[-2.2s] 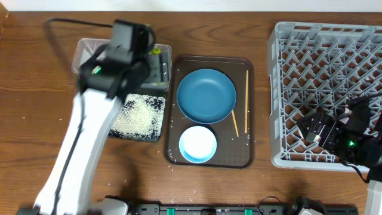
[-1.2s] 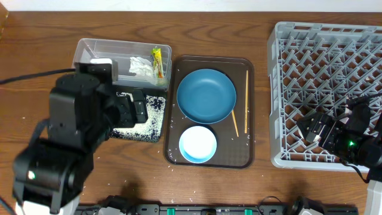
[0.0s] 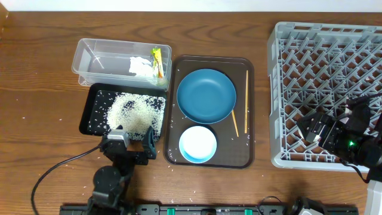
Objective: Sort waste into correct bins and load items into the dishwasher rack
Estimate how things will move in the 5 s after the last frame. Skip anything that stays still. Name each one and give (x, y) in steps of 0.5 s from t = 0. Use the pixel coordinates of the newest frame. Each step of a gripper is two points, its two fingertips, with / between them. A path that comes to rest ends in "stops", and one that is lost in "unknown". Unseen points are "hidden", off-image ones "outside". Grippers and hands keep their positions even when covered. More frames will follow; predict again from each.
light blue bowl: (198, 144) (198, 144) (198, 144) (198, 144) (213, 134) (238, 116) (264, 99) hidden (359, 74) (332, 88) (332, 90)
robot's right gripper: (298, 121)/(324, 136) (298, 121)/(324, 136) (293, 108)/(316, 121) (217, 129)/(244, 123) (208, 136)/(221, 135) (213, 135)/(213, 135) (293, 105)/(293, 105) (377, 84)/(377, 84) (369, 78)/(369, 78) (319, 82)/(342, 80) (264, 80)/(286, 80)

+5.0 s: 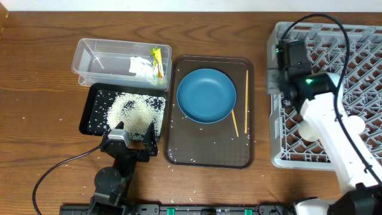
dark blue plate: (207, 96) (207, 96) (275, 69) (344, 42) hidden (367, 79) (357, 79) (341, 82) (320, 88) (316, 90) (316, 90)
wooden chopstick: (231, 105) (231, 105) (231, 105) (231, 105) (231, 105) (231, 105) (231, 105) (230, 106) (228, 107) (243, 96) (275, 73)
robot's right gripper: (264, 80)/(286, 80) (228, 100)/(233, 102) (254, 93)/(254, 93) (374, 71)/(374, 71) outside (371, 71)/outside (357, 44)/outside (234, 83)/(257, 77) (222, 109)/(232, 108) (238, 97)/(238, 97) (282, 76)/(282, 76)

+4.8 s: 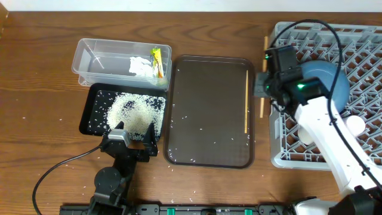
wooden chopstick: (264, 77) (291, 66) (288, 74) (286, 82) (284, 90) stops
wooden chopstick: (247, 102) (247, 102) (245, 102) (244, 102) (243, 102) (258, 96) (274, 91) (283, 87) stops
robot's right gripper: (266, 82)/(266, 82) (289, 72)/(289, 72) (249, 87)/(262, 86) (239, 104)/(249, 104) (242, 108)/(242, 108) (277, 71)/(277, 71) (282, 81)/(294, 80) (264, 94)/(297, 91) (275, 129)/(311, 121) (302, 122)/(342, 124) (290, 128)/(322, 131)

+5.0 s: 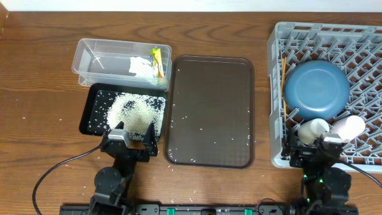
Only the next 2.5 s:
robot's right gripper: (290, 128)/(322, 131) (287, 121)/(320, 123) stops

